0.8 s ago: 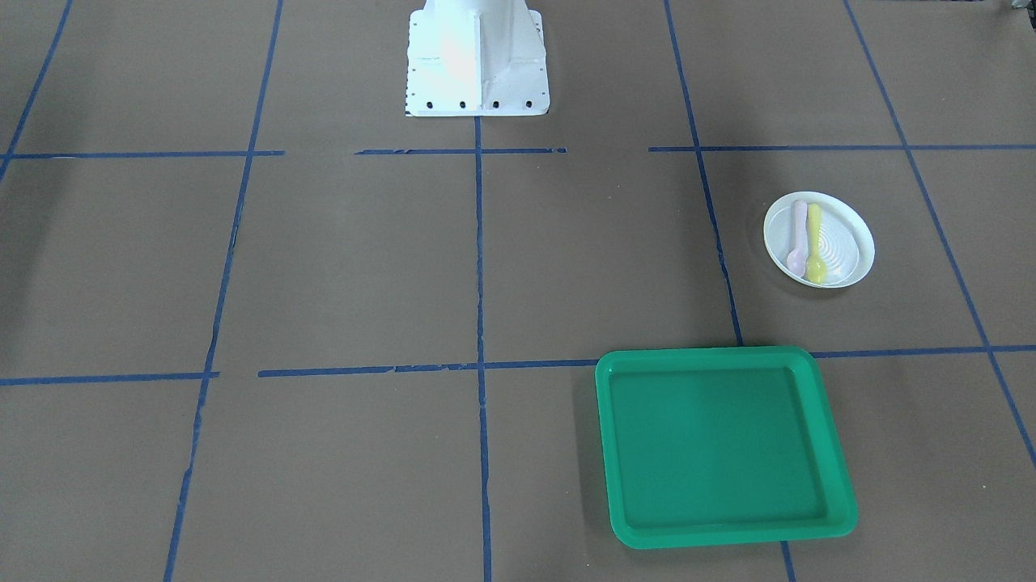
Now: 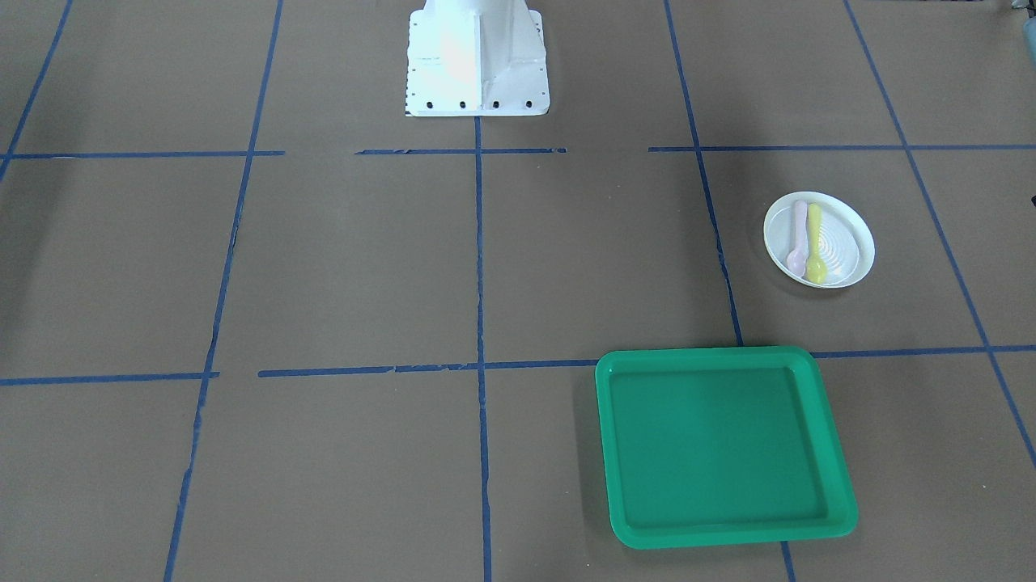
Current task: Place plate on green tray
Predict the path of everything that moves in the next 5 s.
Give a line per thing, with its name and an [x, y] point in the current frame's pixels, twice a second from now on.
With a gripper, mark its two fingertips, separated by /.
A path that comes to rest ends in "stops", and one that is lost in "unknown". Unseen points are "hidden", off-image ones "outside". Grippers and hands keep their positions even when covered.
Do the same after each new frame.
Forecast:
white plate: [819, 239] [819, 239] [819, 239] [819, 239] [810, 237] [788, 233] [751, 268] [711, 328] [718, 374] [725, 421] [732, 462]
pink spoon: [798, 239] [798, 239] [798, 239] [798, 239] [789, 238] [765, 236] [729, 274] [690, 338] [697, 384] [704, 430] [711, 472]
yellow spoon: [816, 246] [816, 246] [816, 246] [816, 246] [807, 244] [784, 239] [752, 274] [718, 333] [726, 378] [734, 423] [741, 464]
robot's left gripper: outside/[1033, 206] [956, 231]/[906, 229] [896, 243]/[852, 241] [891, 244]/[851, 243] [875, 245]/[854, 244] [844, 235]/[843, 235] [792, 242]/[791, 242] [753, 313]/[752, 313] [768, 374]/[767, 375] [787, 413]/[786, 414] [791, 429]/[783, 433]

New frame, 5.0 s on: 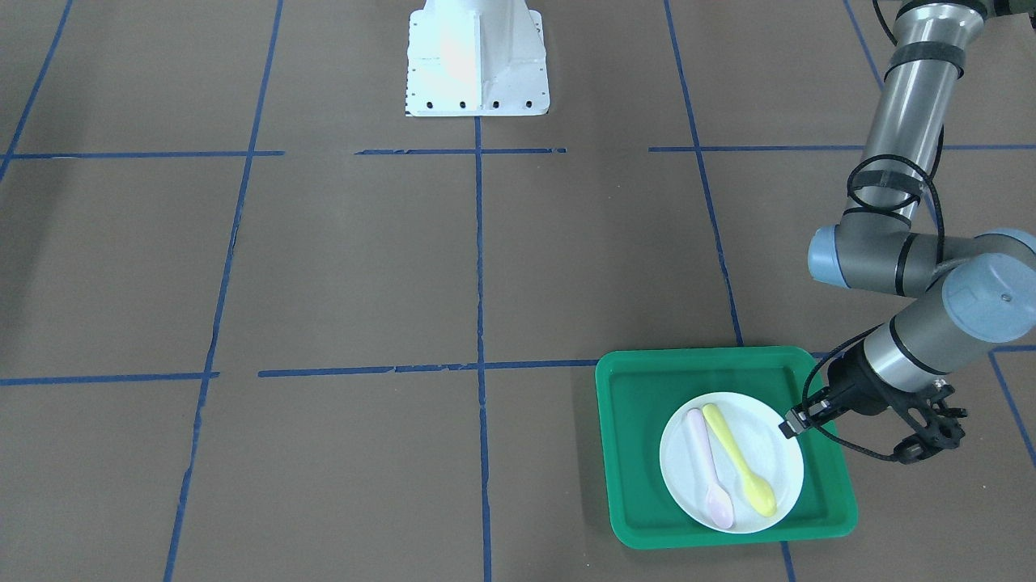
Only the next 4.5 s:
robot's left gripper: [789, 429]/[784, 432] [815, 415]/[782, 430] [875, 348]/[833, 355] outside/[980, 240] outside outside outside outside outside outside

